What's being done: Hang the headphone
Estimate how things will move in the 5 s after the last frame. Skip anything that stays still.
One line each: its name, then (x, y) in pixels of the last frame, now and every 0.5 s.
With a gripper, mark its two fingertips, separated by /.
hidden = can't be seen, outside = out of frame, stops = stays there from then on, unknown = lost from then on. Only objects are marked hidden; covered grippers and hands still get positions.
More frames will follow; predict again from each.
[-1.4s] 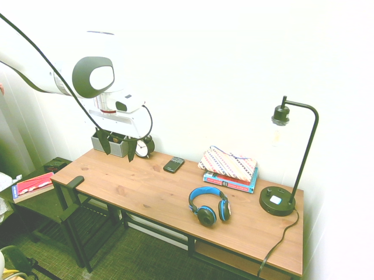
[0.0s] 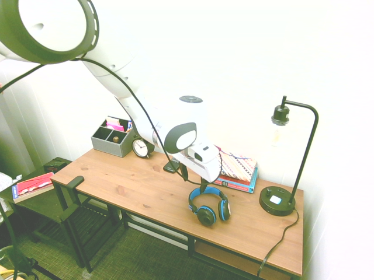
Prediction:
blue and black headphones: (210, 206) (210, 206) (210, 206) (211, 207) (210, 205) (156, 191) (92, 186) (63, 201) (60, 215) (64, 219) (68, 223)
gripper: (201, 190)/(186, 179) (205, 193)/(191, 181) (205, 194)/(194, 185) (201, 195)/(196, 191) (196, 190)/(196, 190) (161, 174)/(161, 174) (73, 174)/(72, 174) (41, 191)/(41, 191) (44, 205)/(44, 205) (48, 212)/(48, 212) (53, 213)/(53, 213)

